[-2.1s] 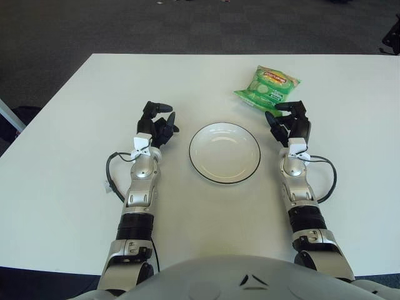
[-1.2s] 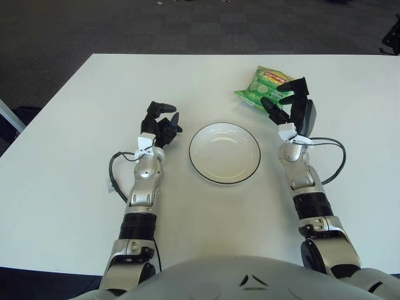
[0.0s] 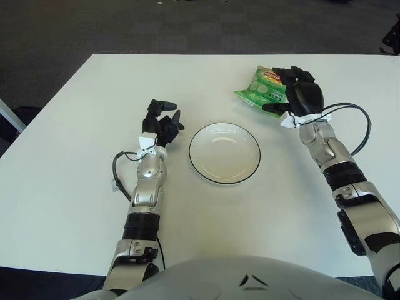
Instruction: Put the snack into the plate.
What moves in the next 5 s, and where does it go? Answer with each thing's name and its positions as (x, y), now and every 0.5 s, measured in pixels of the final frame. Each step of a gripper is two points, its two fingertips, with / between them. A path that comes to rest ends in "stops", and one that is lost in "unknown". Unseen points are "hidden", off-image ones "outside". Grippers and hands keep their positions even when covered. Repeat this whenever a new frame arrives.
green chip bag: (267, 90) (267, 90) (267, 90) (267, 90) (273, 89) (277, 91) (279, 92) (278, 91) (275, 83) (269, 76) (252, 83)
right gripper: (262, 107)/(273, 69) (261, 109)/(271, 71) (257, 112)/(269, 77) (254, 116)/(267, 82) (259, 117)/(273, 84) (264, 114)/(277, 91) (267, 116)/(279, 95) (268, 115)/(279, 94) (266, 106)/(282, 87) (264, 94)/(282, 75) (252, 106)/(266, 82)

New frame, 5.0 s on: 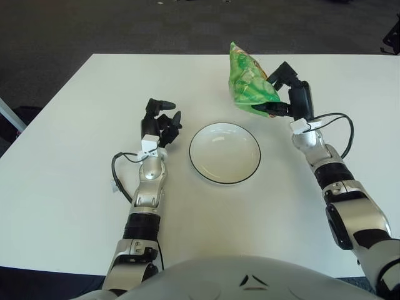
green chip bag: (252, 83) (243, 92) (234, 112) (227, 130) (224, 136) (224, 140) (225, 143) stops
right gripper: (252, 106)/(266, 82) (248, 118)/(258, 91) (248, 134)/(250, 108) (250, 146)/(244, 123) (251, 152)/(242, 128) (254, 157)/(236, 123) (261, 162)/(232, 116) (277, 160)/(240, 108) (296, 148)/(257, 93) (299, 125)/(269, 82) (298, 99)/(280, 72)

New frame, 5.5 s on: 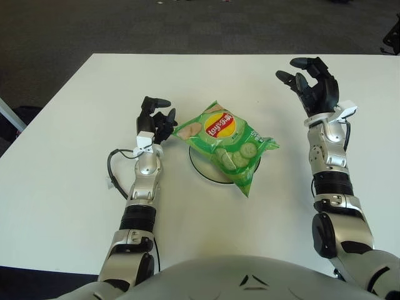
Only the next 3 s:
right gripper: (298, 74)/(291, 62) (292, 80)/(288, 76) (294, 86)/(291, 84) (291, 92)/(286, 91) (292, 98)/(284, 95) (289, 100)/(282, 97) (279, 103)/(274, 101)

